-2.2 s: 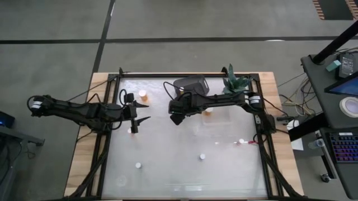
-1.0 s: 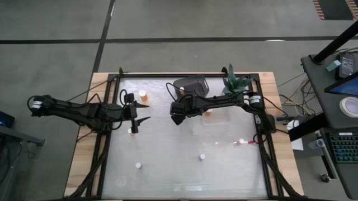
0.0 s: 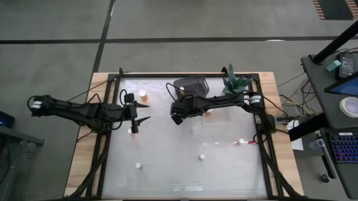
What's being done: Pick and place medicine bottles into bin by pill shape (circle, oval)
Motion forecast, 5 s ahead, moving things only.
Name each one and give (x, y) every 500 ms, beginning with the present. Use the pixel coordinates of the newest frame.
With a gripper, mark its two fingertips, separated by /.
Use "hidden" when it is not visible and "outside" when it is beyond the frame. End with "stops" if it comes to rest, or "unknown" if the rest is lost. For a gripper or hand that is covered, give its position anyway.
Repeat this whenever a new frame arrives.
robot's left gripper: (149, 107)/(150, 115) (149, 107)/(151, 115) (150, 106)/(151, 115) (150, 106)/(151, 115) (150, 106)/(151, 115) (150, 106)/(151, 115) (150, 106)/(151, 115) (149, 104)/(151, 113) (148, 108)/(152, 115) (140, 109)/(145, 114) (140, 104)/(146, 108)
robot's right gripper: (183, 111)/(186, 109) (177, 97)/(180, 94) (186, 81)/(189, 79) (191, 82)/(194, 80) (191, 83)/(194, 81) (189, 82)/(195, 78) (182, 100)/(186, 95) (183, 124)/(186, 118) (189, 126)/(189, 121) (188, 122)/(189, 116) (195, 118)/(196, 113)

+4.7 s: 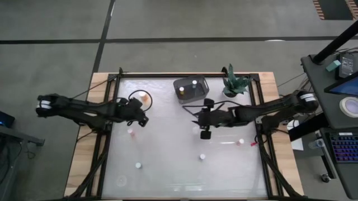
large amber pill bottle: (143, 96) (143, 96) (143, 96) (143, 96) (143, 96) (143, 96) (145, 96) (145, 96) (147, 96) (150, 98) (159, 105)
robot's left gripper: (139, 107)/(145, 112) (142, 101)/(148, 105) (142, 101)/(148, 105) (140, 101)/(146, 104) (139, 99)/(145, 103) (139, 98)/(146, 102) (140, 96)/(147, 100) (142, 95)/(150, 99) (144, 94)/(151, 97) (149, 96)/(153, 98) (159, 102)/(162, 105)

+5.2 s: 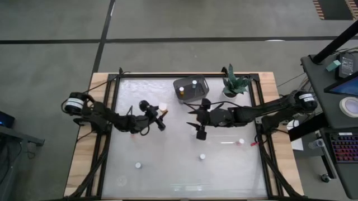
large amber pill bottle: (164, 109) (172, 115) (175, 117) (175, 117) (180, 116) (201, 112) (218, 109) stops
robot's left gripper: (164, 106)/(167, 110) (172, 110)/(175, 115) (175, 112)/(178, 117) (176, 112)/(179, 117) stops
robot's right gripper: (186, 122)/(188, 113) (175, 122)/(177, 110) (172, 119)/(175, 108) (173, 118)/(174, 110) (175, 118)/(177, 110) (196, 116)/(199, 109) (216, 108)/(222, 104) stops

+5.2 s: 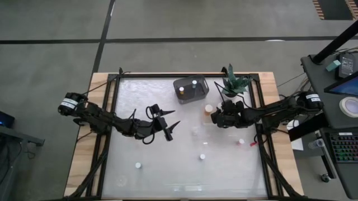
robot's left gripper: (175, 111)/(179, 120) (175, 112)/(179, 120) (175, 111)/(180, 120) (175, 112)/(180, 120) (171, 131)/(174, 139) (136, 139)/(141, 145) (124, 140)/(129, 147) (127, 134)/(132, 141) (130, 132)/(135, 137) (132, 134)/(134, 136) (141, 136)/(141, 137)
robot's right gripper: (216, 107)/(222, 104) (216, 107)/(222, 104) (214, 108)/(223, 104) (209, 108)/(218, 102) (205, 118)/(211, 108) (200, 117)/(206, 106) (199, 117)/(205, 106) (199, 117)/(205, 106) (199, 117)/(205, 106) (199, 117)/(205, 106) (184, 130)/(187, 117)

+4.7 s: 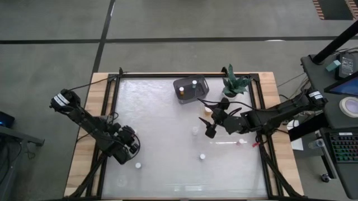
small red pill bottle: (135, 133) hidden hidden hidden (137, 135) (140, 136) (143, 137) (151, 139) stops
robot's left gripper: (133, 134)/(134, 135) (142, 138)/(142, 140) (133, 143)/(133, 144) (133, 135)/(135, 139) (135, 133)/(139, 139) (137, 133)/(140, 137) (143, 137)/(144, 139) (154, 136)/(155, 139) stops
robot's right gripper: (199, 117)/(204, 106) (175, 132)/(177, 120) (170, 133)/(172, 121) (170, 132)/(172, 120) (170, 132)/(172, 120) (170, 132)/(172, 120) (166, 138)/(167, 126) (152, 140)/(154, 128) (151, 139)/(152, 129) (151, 138)/(151, 133) (151, 138)/(152, 134)

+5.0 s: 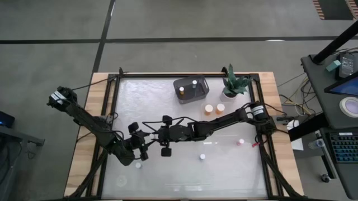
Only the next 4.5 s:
small red pill bottle: (153, 138) (159, 116) hidden hidden (191, 84) (190, 85) (188, 87) (185, 88) (185, 90) (185, 92)
robot's left gripper: (154, 135)/(156, 140) (151, 128)/(154, 136) (148, 114)/(152, 122) (145, 103)/(150, 112) stops
robot's right gripper: (151, 138)/(152, 134) (157, 116)/(158, 112) (171, 88)/(173, 85) (184, 80)/(187, 78) (188, 81)/(191, 80) (187, 83)/(190, 82) (186, 85)/(189, 84) (185, 85)/(190, 83) (182, 87)/(188, 84) (184, 108)/(188, 101)

